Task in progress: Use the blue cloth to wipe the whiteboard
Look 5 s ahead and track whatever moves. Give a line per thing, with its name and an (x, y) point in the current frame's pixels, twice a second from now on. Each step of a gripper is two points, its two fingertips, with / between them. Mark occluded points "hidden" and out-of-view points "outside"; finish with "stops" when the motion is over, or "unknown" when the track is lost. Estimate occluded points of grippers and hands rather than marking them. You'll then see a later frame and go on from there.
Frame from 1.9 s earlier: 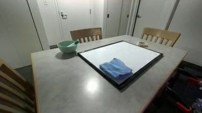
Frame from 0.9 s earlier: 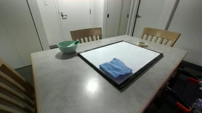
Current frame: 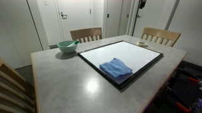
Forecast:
gripper: (141, 8)/(142, 7) (140, 10)/(140, 9) (131, 23)/(126, 25) (121, 32)/(113, 35) (120, 33)/(112, 36) (120, 39)/(113, 44) (124, 46)/(115, 51) (125, 53)/(115, 58) (123, 62)/(113, 68) (123, 68)/(114, 74) (121, 67)/(111, 73)

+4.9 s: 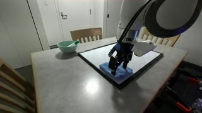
blue cloth: (116, 68) (116, 68) (116, 68) (116, 68) (116, 68) (116, 69) (116, 69) (115, 70) (115, 72) (117, 74) (119, 75)
gripper: (123, 68)/(114, 74) (117, 66)/(107, 71) (123, 65)/(114, 69) (127, 63)/(119, 69) (124, 63)/(115, 69) (124, 64)/(115, 69) (124, 68)/(114, 72) (120, 70)/(114, 72) (117, 73)/(116, 74) (122, 75)/(121, 76) (123, 75)/(121, 76)

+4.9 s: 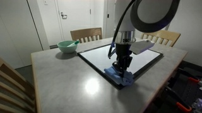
blue cloth: (119, 75) (119, 74) (118, 74) (114, 71) (109, 67) (104, 64) (100, 61) (97, 59) (93, 57) (91, 55) (94, 53)
gripper: (123, 75)/(121, 76) (122, 75)/(121, 76) (122, 74)/(120, 75) (118, 69)/(117, 70) (112, 66)/(112, 66) (107, 64)/(107, 64) (103, 61)/(102, 62) (100, 59)/(99, 60) (96, 58)/(96, 58) (94, 56)/(93, 56) (96, 54)/(95, 54)

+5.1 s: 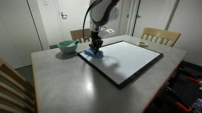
blue cloth: (94, 53) (96, 52) (98, 52) (99, 53) (101, 54) (104, 57) (106, 58) (108, 60) (112, 62) (116, 65) (120, 66)
gripper: (97, 53)/(96, 54) (100, 52)/(99, 52) (100, 52)/(100, 53) (101, 53)/(100, 53) (104, 55)/(103, 56) (107, 58)/(106, 58) (109, 59)/(108, 60) (110, 61)/(110, 61) (114, 64)/(113, 64) (118, 66)/(117, 66) (123, 67)/(122, 68)

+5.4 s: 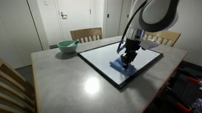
blue cloth: (123, 67) (126, 66) (128, 66) (132, 65) (135, 64) (135, 62) (131, 60) (127, 58) (122, 56) (118, 54) (116, 52)
gripper: (126, 68)/(125, 68) (128, 68)/(127, 68) (131, 67)/(130, 68) (135, 66)/(134, 67) (138, 65)/(137, 66) (139, 63)/(138, 64) (134, 60)/(134, 61) (130, 59)/(129, 60) (125, 57)/(124, 57) (121, 55)/(121, 55) (119, 52)/(118, 53)

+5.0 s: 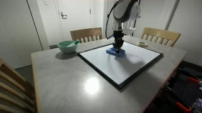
blue cloth: (116, 52) (113, 50) (111, 50) (114, 48) (118, 47) (118, 47) (118, 47) (118, 48) (118, 49) (122, 51) (125, 54)
black-framed whiteboard: (121, 60) (121, 60) (121, 60) (121, 60) (121, 60) (121, 60) (121, 60) (121, 60) (121, 60) (123, 62) (125, 63)
gripper: (119, 52)/(118, 53) (116, 51)/(115, 51) (113, 50)/(113, 51) (116, 49)/(115, 50) (121, 48)/(120, 48) (121, 48)/(120, 49) (121, 48)/(120, 49) (121, 49)/(120, 50) (121, 50)/(120, 50) (122, 52)/(121, 53) (128, 56)/(127, 56)

